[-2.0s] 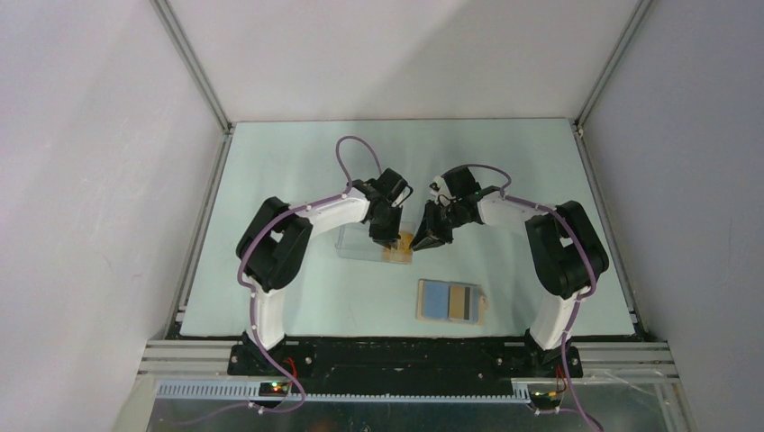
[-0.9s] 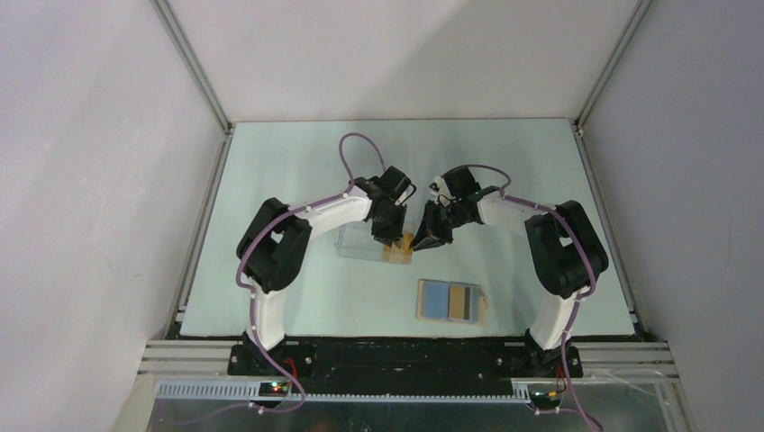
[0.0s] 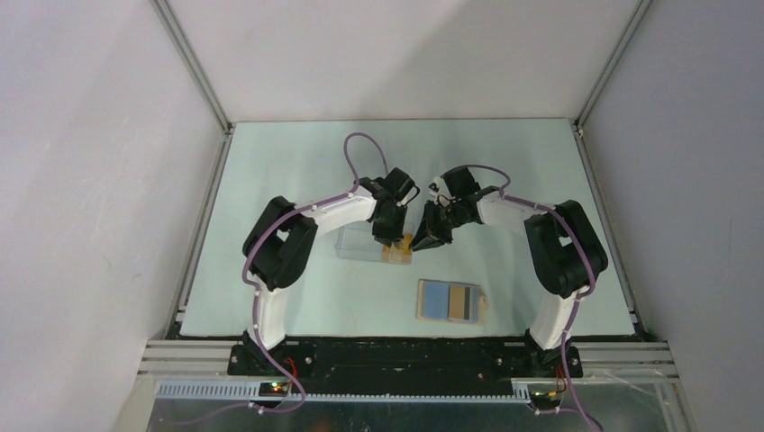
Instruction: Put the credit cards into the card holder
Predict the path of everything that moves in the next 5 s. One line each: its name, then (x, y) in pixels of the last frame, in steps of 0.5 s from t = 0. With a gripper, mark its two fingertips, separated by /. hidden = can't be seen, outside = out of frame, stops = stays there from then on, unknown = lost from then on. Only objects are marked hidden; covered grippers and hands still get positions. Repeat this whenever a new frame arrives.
robot's left gripper: (392, 246)/(397, 246) (394, 246)/(394, 246) (397, 243)/(397, 243) (394, 239)/(401, 239) (389, 241)/(395, 241) (390, 244)/(393, 244) (393, 245)/(393, 245) (394, 242)/(394, 242) (407, 237)/(408, 237) (404, 244)/(406, 244) (398, 237)/(398, 237)

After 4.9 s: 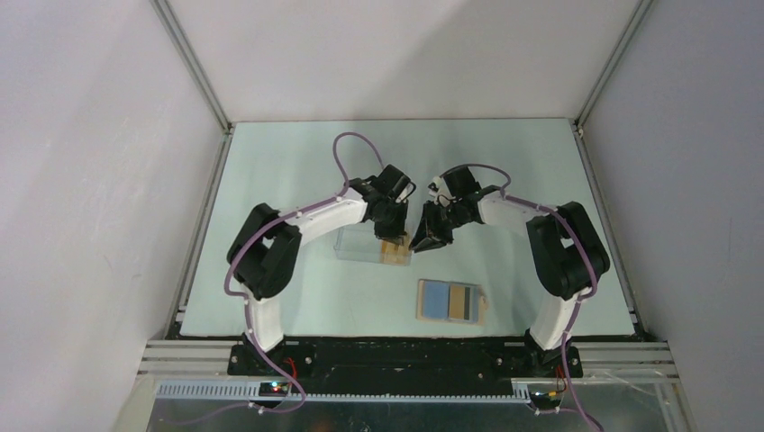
orange credit card: (396, 242) (400, 214) (417, 220) (420, 217) (423, 221) (424, 223) (439, 252) (453, 290) (459, 289) (461, 290) (457, 297)
robot's left gripper: (402, 243)/(402, 243) (394, 214)/(394, 214) (415, 224)/(415, 224) (415, 217)/(415, 217) (418, 222)/(418, 222) (418, 224)/(418, 224) (402, 260)/(407, 256) (413, 295)/(418, 293) (417, 296)/(417, 296) stops
robot's right gripper: (410, 247)/(414, 249) (429, 216)/(438, 221) (436, 225)/(438, 229) (433, 224)/(432, 226) (434, 220)/(433, 222) (425, 226)/(425, 226) (439, 253)/(439, 253) (454, 295)/(454, 295) (458, 291)/(458, 291) (459, 292)/(459, 292) (454, 299)/(454, 299)

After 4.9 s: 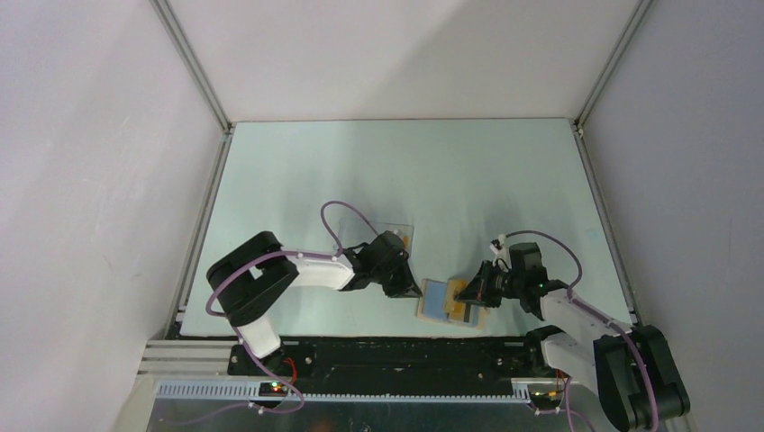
orange credit card: (457, 296) (456, 300) (453, 303) (451, 305) (450, 306) (452, 307) (454, 309) (451, 309) (443, 300) stops
robot's left gripper: (420, 294)/(420, 294) (421, 294)/(421, 294) (421, 294)/(421, 294) (421, 294)/(421, 294) (421, 294)/(421, 294) (421, 294)/(421, 294) (422, 295)/(422, 295) (422, 295)/(422, 295) (418, 293)/(418, 293) (403, 286)/(405, 285) (421, 292)/(421, 292)

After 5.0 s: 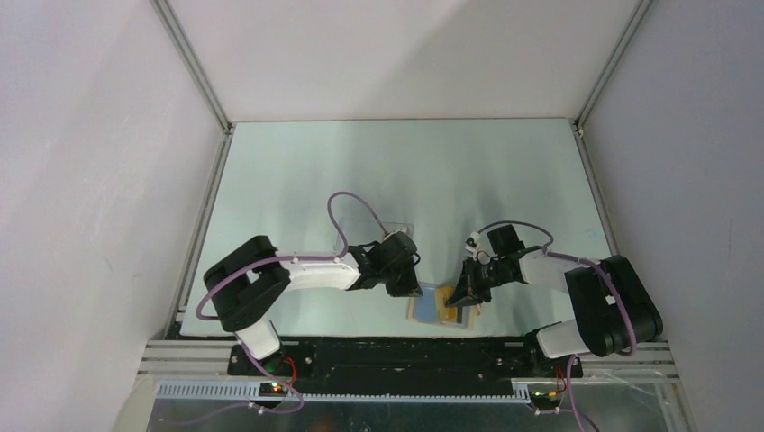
robot's right gripper: (447, 305)/(447, 305) (452, 289)/(452, 289) (449, 306)/(449, 306) (451, 317)/(451, 317) (446, 319)/(446, 319) (445, 314)/(445, 314) (449, 306)/(449, 306) (449, 303)/(449, 303) (452, 299)/(452, 299) (448, 303)/(448, 303) (439, 304)/(442, 305)

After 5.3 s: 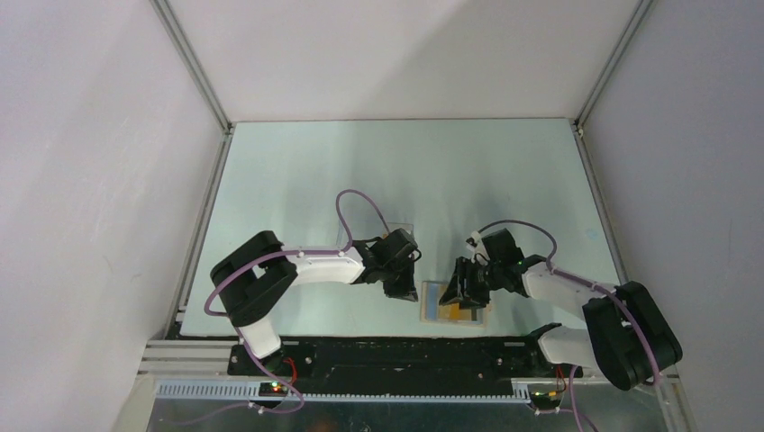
robot's left gripper: (416, 299)/(416, 299) (417, 299)/(417, 299) (415, 298)/(415, 298) (411, 297)/(417, 295) (417, 297)/(428, 291) (412, 296)/(426, 291) (421, 294)/(430, 291) (431, 292)/(439, 290) (439, 295)/(446, 292) (456, 304)/(463, 301) (461, 312)/(467, 309)
robot's right gripper: (441, 302)/(452, 306) (433, 302)/(447, 306) (421, 305)/(438, 310) (427, 304)/(450, 305) (447, 308)/(454, 309) (448, 313)/(448, 313) (444, 314)/(444, 314) (435, 315)/(435, 315) (443, 304)/(443, 304) (462, 307)/(462, 307) (476, 313)/(476, 313)

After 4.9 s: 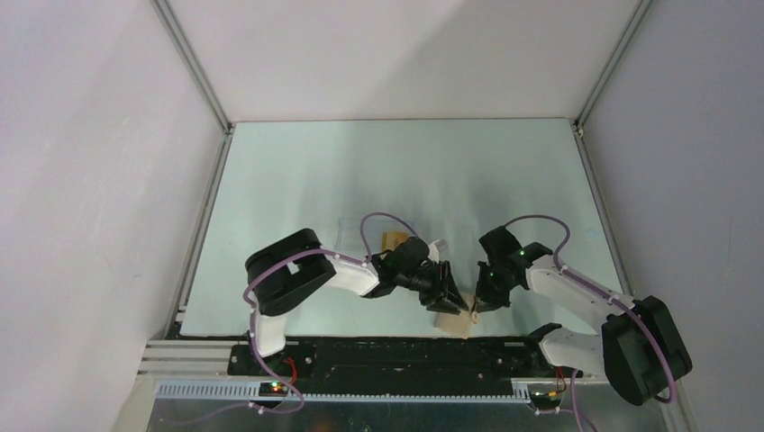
tan folding card holder: (455, 314) (456, 313) (455, 311) (453, 310) (439, 309) stops
robot's left gripper: (461, 312)/(468, 308) (463, 310)/(465, 309) (439, 295)/(445, 292) (442, 301)/(445, 301) (429, 304)/(430, 304) (418, 302)/(419, 302) (420, 303)/(422, 303) (422, 304)/(427, 304) (432, 307)/(438, 307) (445, 300)/(455, 298) (451, 302)/(458, 300)
robot's right gripper: (474, 310)/(474, 310) (478, 308)/(478, 308) (484, 302)/(484, 302) (477, 313)/(477, 313) (456, 307)/(456, 307) (453, 294)/(453, 294) (461, 293)/(461, 293) (451, 293)/(451, 293) (444, 295)/(444, 295) stops

